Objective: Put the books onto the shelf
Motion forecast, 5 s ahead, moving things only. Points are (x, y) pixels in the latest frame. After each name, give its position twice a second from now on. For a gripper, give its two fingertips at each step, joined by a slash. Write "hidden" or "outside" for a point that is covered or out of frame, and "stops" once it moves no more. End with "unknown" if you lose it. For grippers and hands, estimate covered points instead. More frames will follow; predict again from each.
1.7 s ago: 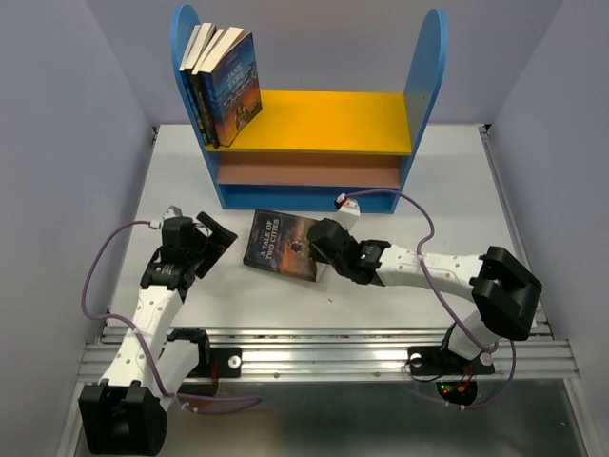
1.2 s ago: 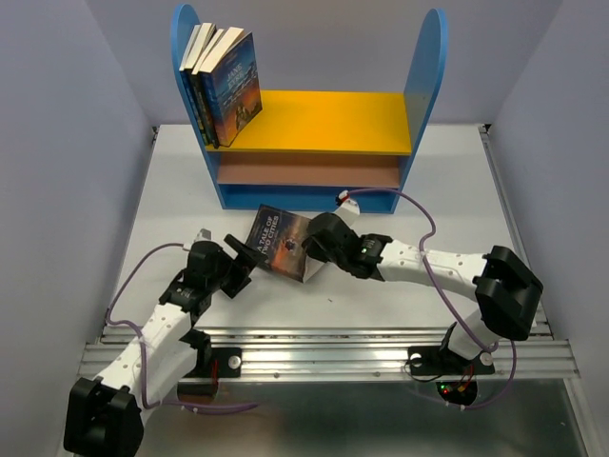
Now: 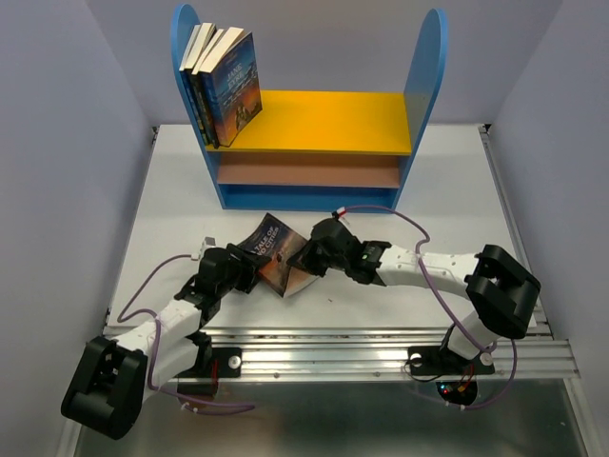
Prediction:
dark book A Tale of Two Cities: (281, 254) (281, 253) (281, 252) (287, 239) (293, 220) (281, 184) (282, 132) (283, 80) (277, 73) (285, 104) (282, 104)
robot's left gripper: (262, 272)/(269, 258) (263, 268)/(268, 256) (269, 264)/(272, 258) (273, 242)/(277, 239) (271, 225)/(278, 224) (259, 173)/(267, 177) (270, 123)/(280, 125) (266, 74)/(276, 74) (260, 69)/(270, 70) (257, 101)/(265, 101) (255, 102)/(263, 102)
robot's right gripper: (287, 263)/(287, 263) (283, 270)/(283, 270) (281, 270)/(281, 270) (307, 264)/(328, 282) (355, 236)/(379, 253) (379, 226)/(403, 245) (349, 222)/(380, 225) (336, 220)/(368, 218) (337, 210)/(366, 210) (326, 216)/(352, 215) (310, 166)/(331, 157)

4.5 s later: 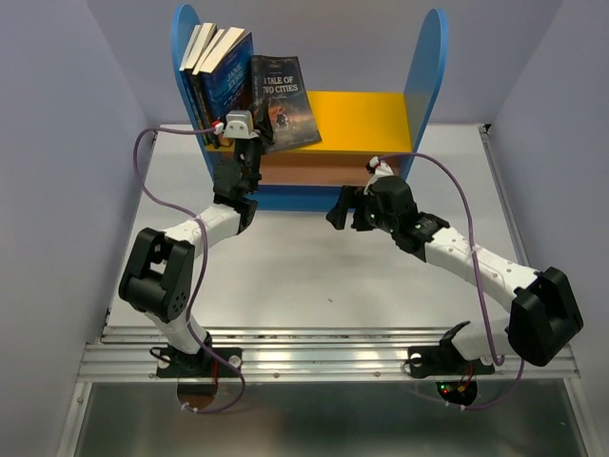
dark book A Tale of Two Cities: (285, 104) (282, 104) (282, 104) (274, 100) (259, 96) (246, 96) (237, 98) (237, 99) (237, 100) (237, 99) (237, 94)
robot's left gripper: (257, 101)/(265, 101) (255, 102)/(263, 102) (256, 101)/(265, 101) (255, 98)/(264, 98) (250, 102)/(258, 102) (238, 107)/(251, 105) (224, 114)/(260, 109) (200, 103)/(236, 90) (202, 112)/(238, 102) (224, 124)/(246, 119) (230, 118)/(239, 116)
robot's right gripper: (326, 216)/(352, 215) (310, 166)/(331, 157) (321, 138)/(328, 136) (310, 134)/(313, 133) (294, 121)/(296, 120) (278, 116)/(281, 115) (264, 122)/(266, 121) (264, 122)/(266, 121) (264, 123)/(266, 122) stops

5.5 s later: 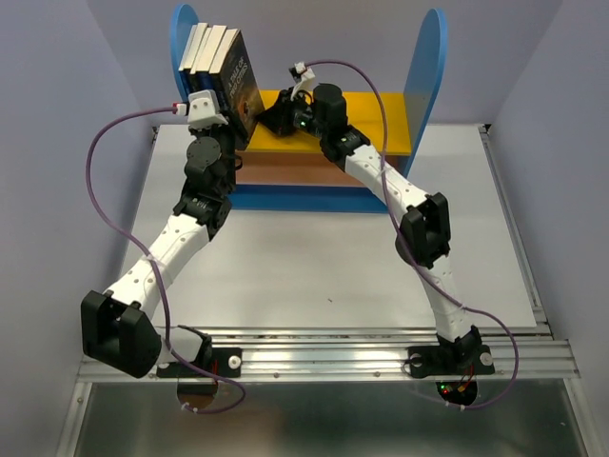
robot's left gripper: (220, 111)/(233, 108) (209, 112)/(245, 104) (187, 124)/(222, 114) (229, 120)/(264, 119) (275, 119)/(311, 120) (274, 117)/(311, 111) (243, 106)/(279, 97) (258, 101)/(293, 94) (278, 107)/(312, 101) (262, 113)/(294, 103) (249, 112)/(278, 97)
robot's right gripper: (257, 122)/(259, 121) (257, 121)/(259, 120) (263, 122)/(266, 121) (269, 127)/(296, 123) (319, 172)/(349, 168) (343, 191)/(374, 184) (349, 192)/(381, 186) stops

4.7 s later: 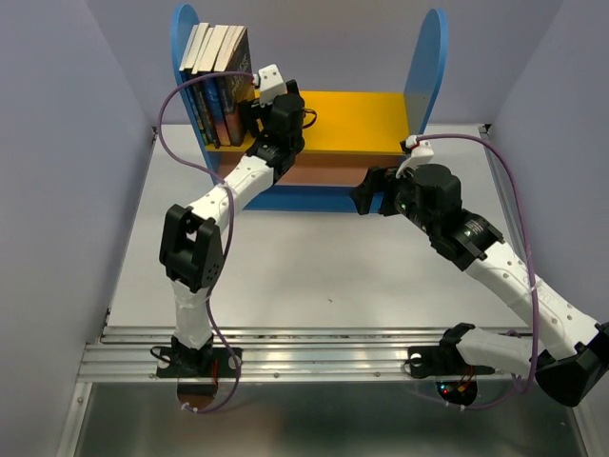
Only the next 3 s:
robot's left gripper: (251, 113)/(282, 100) (249, 112)/(279, 97) (251, 101)/(282, 85) (235, 75)/(273, 61) (211, 106)/(248, 99) (205, 116)/(236, 122) (190, 167)/(220, 163)
robot's right gripper: (352, 189)/(384, 185) (352, 189)/(384, 185) (352, 193)/(384, 189) (352, 193)/(384, 189) (354, 195)/(386, 192) (353, 198)/(385, 194) (361, 208)/(393, 206)

